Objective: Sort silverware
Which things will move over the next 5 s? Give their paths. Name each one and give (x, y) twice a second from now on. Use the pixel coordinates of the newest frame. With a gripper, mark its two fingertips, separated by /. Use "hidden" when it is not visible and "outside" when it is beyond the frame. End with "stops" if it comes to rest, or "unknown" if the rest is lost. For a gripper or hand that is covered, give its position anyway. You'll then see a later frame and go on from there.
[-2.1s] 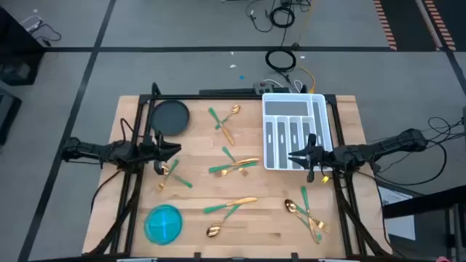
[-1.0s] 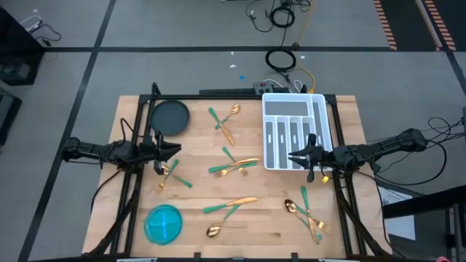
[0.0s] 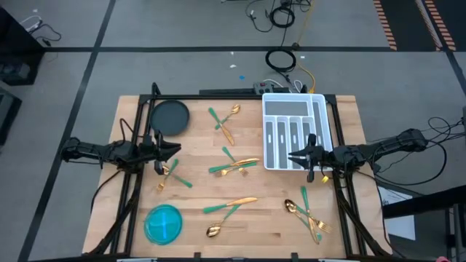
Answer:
robot's left gripper: (181, 146)/(181, 149) (179, 141)/(179, 144) (151, 128)/(149, 130) (126, 110)/(124, 114) (157, 110)/(157, 114) (156, 112)/(156, 116) (157, 112)/(157, 116) (161, 114)/(161, 118) (165, 117)/(165, 121) stops
robot's right gripper: (288, 157)/(288, 154) (292, 149)/(292, 147) (313, 139)/(311, 137) (346, 114)/(344, 111) (309, 128)/(310, 121) (307, 198)/(308, 186) (306, 206)/(314, 198) (300, 211)/(313, 207) (303, 224)/(311, 213) (308, 224)/(316, 214) (320, 234)/(329, 223)

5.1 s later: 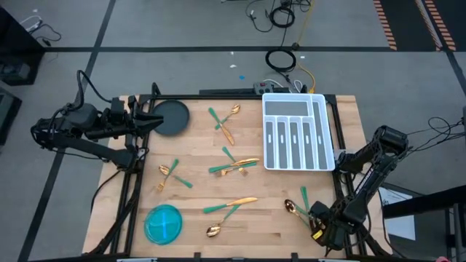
green-handled gold fork: (312, 218) (312, 218) (312, 218) (312, 218) (310, 217) (309, 217) (308, 216) (304, 207) (299, 186) (296, 142) (304, 136)
green-handled gold spoon: (301, 218) (301, 218) (301, 218) (301, 218) (298, 226) (297, 235) (298, 239) stops
robot's right gripper: (321, 234)/(330, 223) (327, 233)/(336, 222) (326, 236)/(335, 225) (324, 235)/(333, 224) (321, 242)/(330, 231) (325, 238)/(328, 235) (320, 238)/(322, 236) (319, 226)/(321, 224) (304, 203)/(307, 201) (302, 160)/(304, 159) (302, 156)/(303, 156)

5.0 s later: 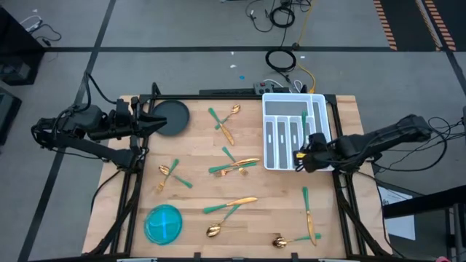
green-handled gold fork: (304, 136) (300, 133) (295, 133) (293, 136) (294, 142) stops
robot's right gripper: (302, 156)/(303, 156) (297, 151)/(299, 151) (295, 150)/(296, 149) (293, 157)/(295, 157) (296, 160)/(298, 160) (293, 159)/(300, 159) (293, 156)/(300, 156) (305, 172)/(312, 170) (305, 204)/(316, 202) (306, 211)/(317, 208) (304, 213)/(315, 211)

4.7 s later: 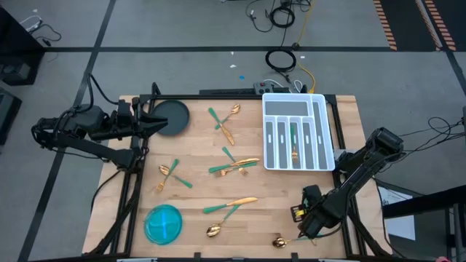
green-handled gold knife: (309, 216) (309, 216) (310, 216) (311, 216) (312, 214) (309, 214) (307, 214) (306, 214) (305, 214) (302, 214) (301, 213)
robot's left gripper: (170, 120)/(170, 123) (170, 120)/(170, 123) (170, 120)/(170, 123) (170, 120)/(170, 123) (170, 120)/(170, 123) (170, 120)/(170, 124) (170, 120)/(170, 124) (171, 121)/(172, 125) (219, 152)/(219, 156) (257, 167)/(255, 172) (274, 181)/(272, 185)
robot's right gripper: (305, 212)/(316, 210) (305, 214)/(316, 212) (305, 217)/(315, 215) (312, 218)/(312, 218) (310, 216)/(311, 216) (309, 216)/(309, 216) (304, 214)/(304, 214) (302, 211)/(302, 211) (302, 212)/(302, 212) stops

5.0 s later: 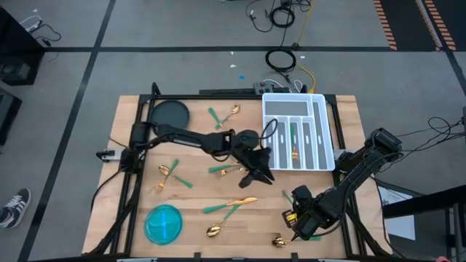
green-handled gold knife: (301, 213) (297, 211) (287, 203) (279, 197) (276, 195) (273, 192) (271, 190) (271, 188) (273, 187) stops
robot's left gripper: (274, 181)/(272, 185) (272, 185)/(269, 189) (270, 186)/(267, 190) (267, 189)/(265, 193) (269, 189)/(266, 193) (267, 190)/(265, 194) (264, 195)/(264, 195) (264, 189)/(263, 190) (261, 187)/(261, 187) stops
robot's right gripper: (299, 211)/(299, 211) (297, 212)/(297, 212) (286, 203)/(286, 203) (279, 199)/(279, 199) (278, 198)/(278, 198) (273, 194)/(273, 194) (271, 193)/(271, 193) (269, 191)/(272, 187) (283, 195)/(288, 186) (281, 192)/(285, 182) (282, 188)/(282, 187)

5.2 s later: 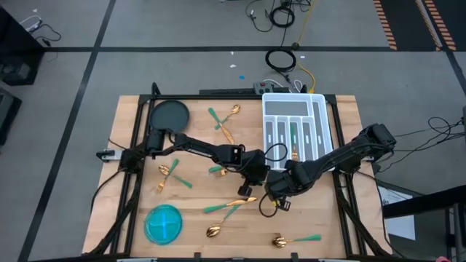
green-handled gold knife: (274, 186) (276, 185) (275, 183) (275, 178) (284, 162) (292, 146) (296, 140) (294, 138) (291, 138) (288, 141) (280, 144)
robot's left gripper: (262, 183)/(262, 185) (256, 170)/(254, 177) (251, 141)/(249, 151) (247, 146)/(245, 155) (246, 157)/(244, 165) (245, 152)/(243, 161) (227, 138)/(222, 150) (217, 144)/(210, 156) (213, 146)/(207, 157) (209, 143)/(205, 153) (209, 143)/(206, 153)
robot's right gripper: (282, 189)/(282, 189) (282, 188)/(282, 188) (274, 184)/(274, 184) (272, 182)/(272, 182) (273, 174)/(273, 174) (294, 148)/(294, 148) (296, 143)/(296, 143) (295, 138)/(295, 138) (293, 136)/(293, 136) (292, 145)/(292, 145) (285, 151)/(285, 151)

